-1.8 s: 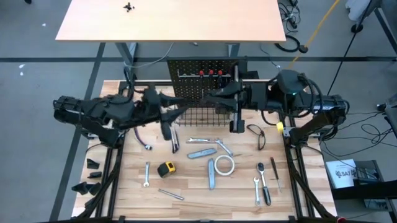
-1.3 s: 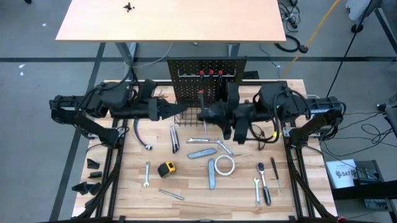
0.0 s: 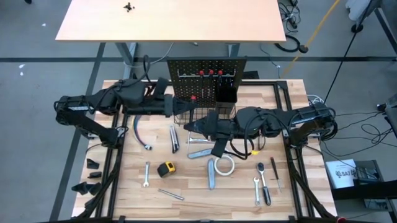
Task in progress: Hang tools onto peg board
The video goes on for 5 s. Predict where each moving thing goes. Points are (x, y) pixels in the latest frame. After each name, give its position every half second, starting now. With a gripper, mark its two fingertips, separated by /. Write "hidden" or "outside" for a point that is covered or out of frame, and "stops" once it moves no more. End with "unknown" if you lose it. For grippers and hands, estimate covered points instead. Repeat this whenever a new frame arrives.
red-capped black screwdriver: (191, 121) (191, 123) (187, 116) (166, 90) (175, 92) (183, 94) (191, 96) (192, 87) (191, 81) (192, 78) (192, 77)
robot's left gripper: (196, 105)/(197, 105) (197, 107)/(197, 107) (191, 99)/(192, 99) (167, 74)/(168, 75) (157, 67)/(158, 68) (178, 82)/(179, 83) (192, 85)/(194, 86) (192, 75)/(194, 75) (192, 71)/(194, 72) (192, 68)/(194, 68) (192, 66)/(194, 67)
robot's right gripper: (185, 127)/(185, 127) (186, 128)/(185, 125) (196, 121)/(195, 111) (219, 117)/(220, 102) (238, 116)/(239, 103) (246, 114)/(248, 102) (246, 116)/(247, 105) (244, 107)/(247, 97) (244, 101)/(247, 91) (244, 98)/(247, 89) (245, 96)/(248, 87)

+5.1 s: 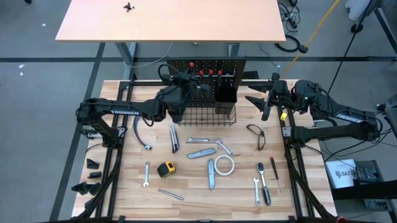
red-capped black screwdriver: (275, 173) (275, 173) (275, 173) (275, 173) (275, 173) (275, 173) (275, 173) (275, 173) (275, 173) (275, 173) (264, 170)
robot's left gripper: (192, 66)/(194, 67) (189, 65)/(197, 67) (187, 66)/(196, 68) (180, 75)/(187, 80) (171, 106)/(174, 112) (182, 129)/(183, 136) (188, 130)/(189, 136) (188, 126)/(189, 132) (188, 125)/(189, 131) stops
robot's right gripper: (245, 96)/(248, 87) (245, 96)/(248, 87) (245, 96)/(248, 87) (236, 107)/(238, 98) (221, 135)/(223, 127) (244, 168)/(248, 161) (263, 172)/(269, 167) (272, 172)/(279, 168) (272, 170)/(277, 167) (273, 167)/(274, 167) (262, 166)/(263, 166)

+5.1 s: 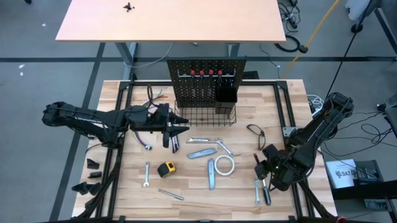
red-capped black screwdriver: (261, 170) (244, 152) (228, 125) (218, 107) (212, 105) (209, 104) (208, 104) (207, 103) (192, 92) (176, 84) (181, 86)
robot's left gripper: (189, 121)/(189, 128) (189, 126)/(188, 133) (187, 113)/(187, 121) (201, 101)/(201, 111) (210, 96)/(210, 106) (213, 97)/(214, 106) (212, 99)/(212, 106) (211, 100)/(211, 102) (195, 87)/(196, 89) (178, 74)/(179, 76) (183, 79)/(185, 80)
robot's right gripper: (258, 164)/(259, 164) (239, 151)/(240, 149) (224, 123)/(225, 122) (215, 105)/(215, 103) (209, 105)/(209, 103) (206, 107)/(207, 105) (207, 106)/(207, 104) (207, 105)/(207, 102) (218, 101)/(220, 88) (236, 94)/(240, 83) (236, 95)/(240, 84)

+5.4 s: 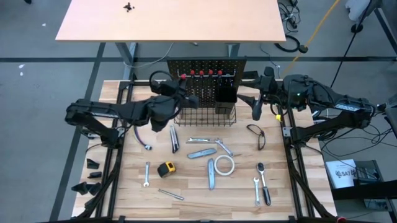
red-capped black screwdriver: (185, 87) (184, 82) (184, 78) (184, 78) (185, 82) stops
robot's left gripper: (184, 76)/(186, 77) (182, 71)/(185, 71) (183, 66)/(185, 67) (183, 67)/(185, 67) (183, 67)/(188, 68) (182, 67)/(188, 69) (177, 68)/(182, 71) (162, 93)/(166, 98) (169, 137)/(170, 142) (169, 151)/(169, 157) (170, 153)/(170, 158)
robot's right gripper: (236, 95)/(240, 84) (236, 95)/(240, 84) (236, 95)/(240, 84) (236, 95)/(240, 84) (236, 95)/(240, 84) (236, 95)/(240, 84) (235, 96)/(239, 86) (216, 120)/(218, 109) (204, 146)/(207, 137) (203, 165)/(203, 154) (203, 161)/(203, 151)

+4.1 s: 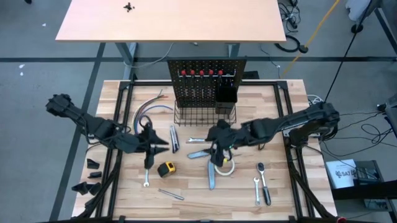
grey utility knife: (202, 153) (202, 153) (202, 153) (202, 153) (202, 153) (203, 154) (197, 141) (195, 115) (192, 101) stops
robot's left gripper: (169, 144)/(169, 149) (169, 152)/(169, 157) (170, 153)/(170, 159) (170, 155)/(170, 160) (170, 156)/(170, 161) (169, 155)/(169, 160) (166, 143)/(166, 148) (160, 117)/(159, 123) (172, 107)/(174, 112) (183, 105)/(186, 110) (185, 98)/(188, 101)
robot's right gripper: (203, 151)/(205, 141) (203, 165)/(204, 155) (202, 159)/(201, 150) (205, 155)/(204, 146) (207, 156)/(205, 149) (207, 156)/(206, 151) (203, 144)/(203, 139) (191, 127)/(191, 120) (194, 105)/(197, 99) (193, 108)/(196, 102) (192, 107)/(195, 101)

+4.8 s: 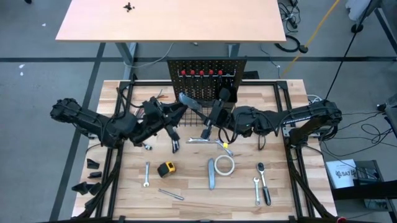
grey utility knife: (190, 102) (190, 102) (190, 103) (189, 103) (181, 103) (173, 104) (165, 104) hidden hidden (200, 120) (201, 120)
robot's left gripper: (185, 101)/(188, 105) (184, 95)/(188, 98) (185, 94)/(188, 96) (185, 97)/(187, 99) (172, 98)/(174, 100) (148, 85)/(150, 88) (172, 98)/(173, 101) (190, 117)/(190, 121) (195, 114)/(195, 117) stops
robot's right gripper: (192, 108)/(195, 102) (192, 107)/(195, 101) (192, 110)/(195, 104) (192, 111)/(196, 104) (201, 126)/(208, 110) (221, 136)/(225, 118) (225, 138)/(229, 121) (225, 138)/(230, 121) stops

